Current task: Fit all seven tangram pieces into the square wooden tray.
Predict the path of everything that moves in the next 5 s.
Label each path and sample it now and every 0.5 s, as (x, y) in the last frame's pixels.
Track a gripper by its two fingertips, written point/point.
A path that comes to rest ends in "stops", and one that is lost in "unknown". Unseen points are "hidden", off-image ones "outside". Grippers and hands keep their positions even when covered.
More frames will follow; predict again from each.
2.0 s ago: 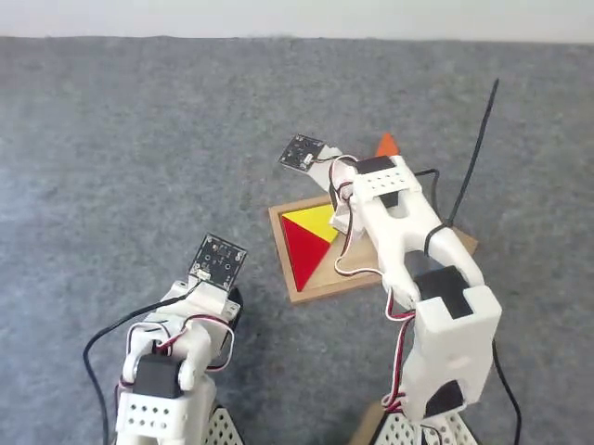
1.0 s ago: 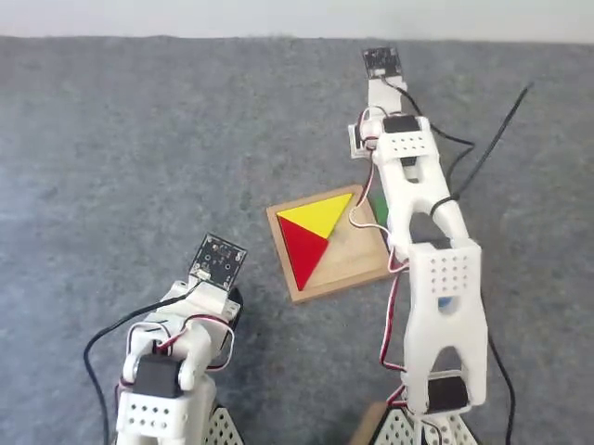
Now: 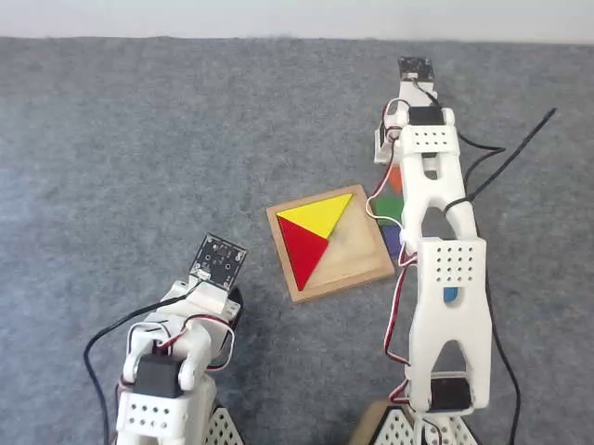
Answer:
orange parallelogram: (399, 171) (499, 215) (574, 255) (555, 275) (540, 290) hidden hidden hidden hidden (495, 271) hidden
green square: (390, 210) (392, 216) (394, 221) stops
right gripper: (397, 169)/(410, 169) (495, 210)/(507, 214) (568, 246)/(580, 253) (546, 264)/(559, 269) (525, 280)/(538, 284) (507, 288)/(520, 292) (507, 293)/(520, 297) (531, 302)/(543, 308) (511, 286)/(523, 291) (490, 270)/(503, 273) (484, 271)/(497, 273)

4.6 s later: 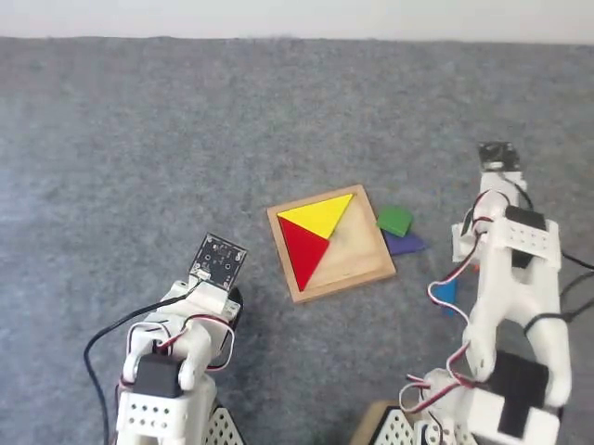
orange parallelogram: (495, 271) hidden hidden hidden hidden (495, 256) (511, 280) (530, 306) hidden hidden hidden
right gripper: (486, 267)/(499, 270) (484, 272)/(497, 274) (482, 276)/(495, 279) (478, 258)/(491, 261) (474, 239)/(488, 242) (483, 248)/(499, 252) (498, 272)/(513, 277) (519, 297)/(533, 308) (532, 309)/(546, 324) (540, 305)/(554, 320) (533, 290)/(546, 305)

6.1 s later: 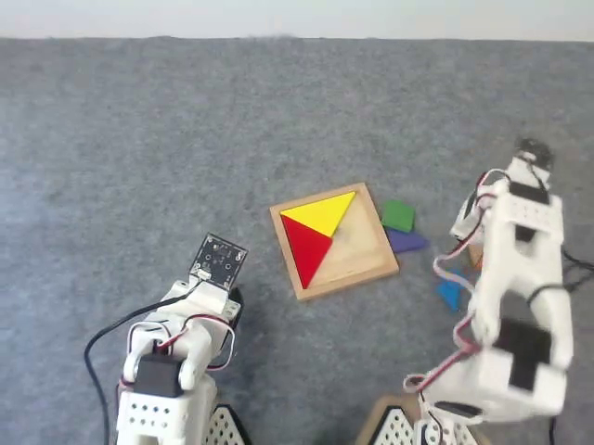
orange parallelogram: (497, 257) (498, 256) (499, 255) (500, 257) (505, 272) (511, 289) (510, 287) (509, 282) (504, 261) (435, 237) (378, 234)
right gripper: (489, 248)/(505, 261) (491, 244)/(507, 261) (493, 241)/(509, 261) (496, 242)/(512, 264) (510, 251)/(524, 273) (518, 262)/(534, 286) (501, 269)/(521, 292) (496, 272)/(515, 291) (494, 254)/(510, 270) (426, 232)/(443, 242) (369, 230)/(388, 236)

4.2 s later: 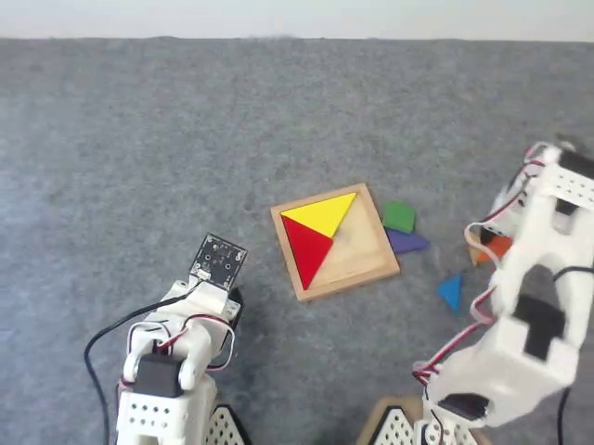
square wooden tray: (335, 242) (335, 242) (335, 242) (343, 232) (349, 222) (349, 222) (349, 222) (349, 222) (341, 226) (333, 229) (329, 230)
large red triangle: (306, 248) (306, 248) (306, 248) (317, 240) (324, 231) (324, 231) (324, 231) (324, 231) (314, 231) (304, 232) (300, 232)
large yellow triangle: (322, 213) (322, 213) (322, 213) (328, 206) (335, 197) (335, 197) (335, 197) (335, 197) (329, 198) (323, 200) (321, 201)
orange parallelogram: (500, 246) (392, 231) (369, 235) (373, 220) hidden (369, 205) (369, 205) (369, 206) (362, 211) (355, 216) (352, 218)
green square: (398, 216) hidden hidden hidden hidden hidden (414, 208) stops
purple triangle: (404, 239) (404, 239) hidden hidden hidden (425, 231) stops
right gripper: (490, 238)/(507, 254) (383, 227)/(401, 235) (359, 233)/(380, 237) (362, 220)/(383, 222) (363, 210)/(386, 209) (387, 215)/(409, 213) (430, 216)/(450, 216) (407, 198)/(424, 198) (420, 216)/(440, 216) (434, 233)/(455, 234) (445, 242)/(467, 244)

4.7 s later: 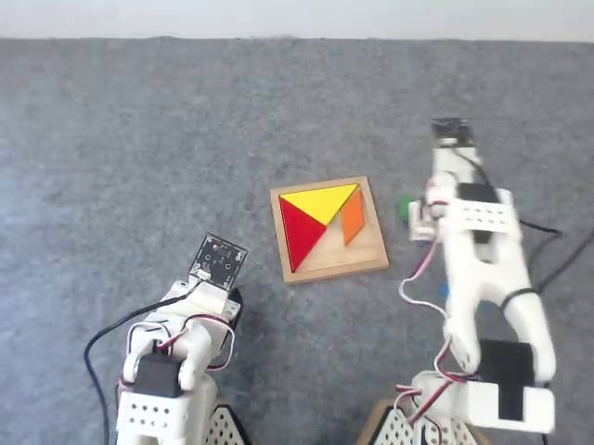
purple triangle: (425, 231) (425, 231) (425, 231) (425, 231) (425, 231) (425, 231) (425, 231) (423, 230) (419, 228) (415, 226) (414, 225)
right gripper: (440, 240)/(461, 241) (449, 243)/(471, 245) (458, 246)/(481, 250) (467, 248)/(491, 254) (467, 241)/(490, 247) (467, 242)/(487, 247) (467, 238)/(486, 241) (443, 236)/(457, 235) (403, 239)/(410, 231) (363, 242)/(363, 228) (351, 237)/(351, 221)

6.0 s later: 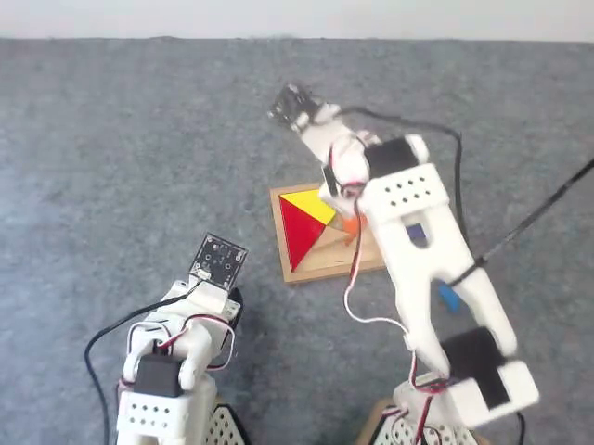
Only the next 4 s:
small tan triangle: (332, 238) (332, 238) (332, 238) (332, 238) hidden hidden hidden hidden (334, 252)
right gripper: (363, 219)/(375, 206) (361, 228)/(372, 216) (358, 237)/(368, 226) (354, 245)/(363, 236) (343, 252)/(352, 243) (331, 259)/(340, 249) (332, 261)/(341, 251) (343, 268)/(352, 258) (368, 281)/(378, 272)

